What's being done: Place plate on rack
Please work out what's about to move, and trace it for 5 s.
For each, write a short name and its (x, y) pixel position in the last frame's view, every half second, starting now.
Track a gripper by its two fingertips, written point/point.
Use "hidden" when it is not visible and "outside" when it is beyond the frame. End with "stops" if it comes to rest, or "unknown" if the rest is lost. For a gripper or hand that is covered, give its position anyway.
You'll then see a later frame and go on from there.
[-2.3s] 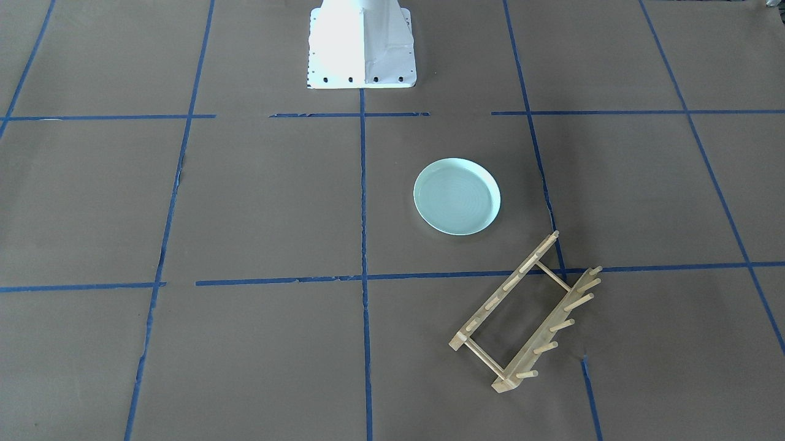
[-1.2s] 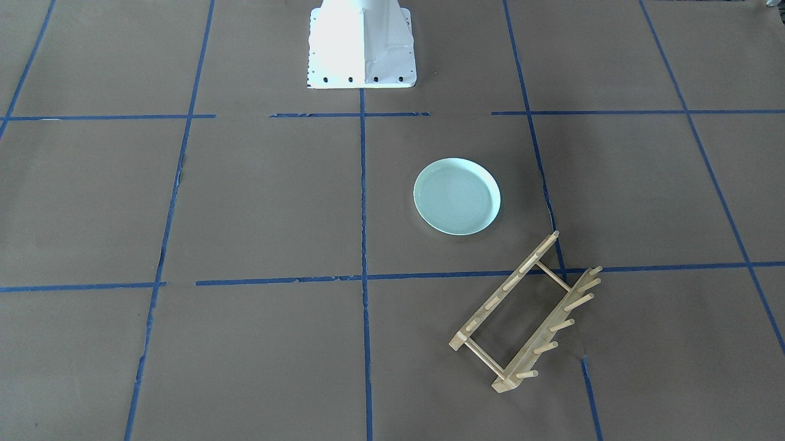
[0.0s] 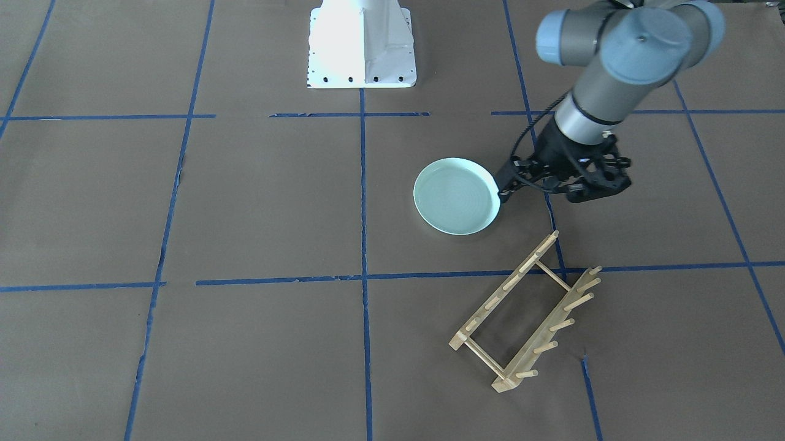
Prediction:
pale green plate: (456, 196) (456, 196) (457, 196) (458, 196) (459, 196) (451, 206) (443, 216) (481, 243) (527, 279) (563, 309) (564, 312)
robot's left gripper: (550, 191)/(507, 199) (457, 202)/(413, 210) (434, 200)/(398, 206) (432, 199)/(401, 204) (427, 202)/(413, 204) (414, 204)/(413, 204) (412, 211)/(411, 211) (478, 224)/(478, 223) (565, 268)/(566, 267) (576, 293)/(576, 293) (573, 293)/(573, 293)

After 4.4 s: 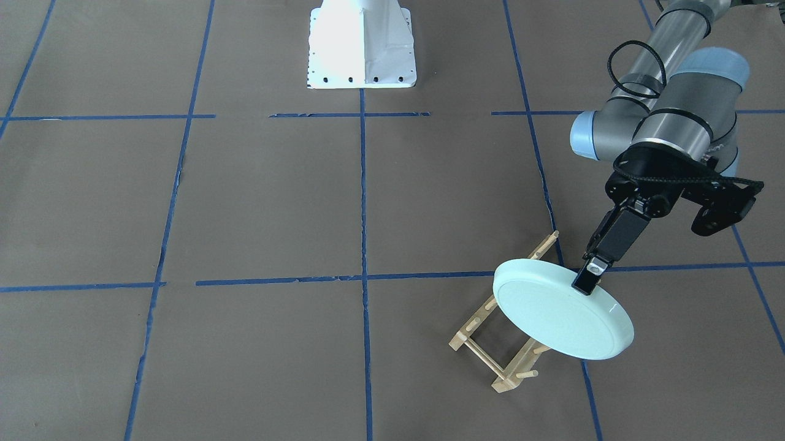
pale green plate: (563, 309) (565, 311) (556, 319) (546, 328) (536, 330) (526, 330) (520, 334) stops
robot's left gripper: (578, 292)/(579, 292) (573, 292)/(573, 292) (563, 314)/(563, 314) (549, 316)/(549, 316) (530, 315)/(530, 315) (521, 319)/(521, 318) (519, 319)/(518, 319) (543, 311)/(524, 307) (643, 289)/(613, 283) outside/(754, 253) outside

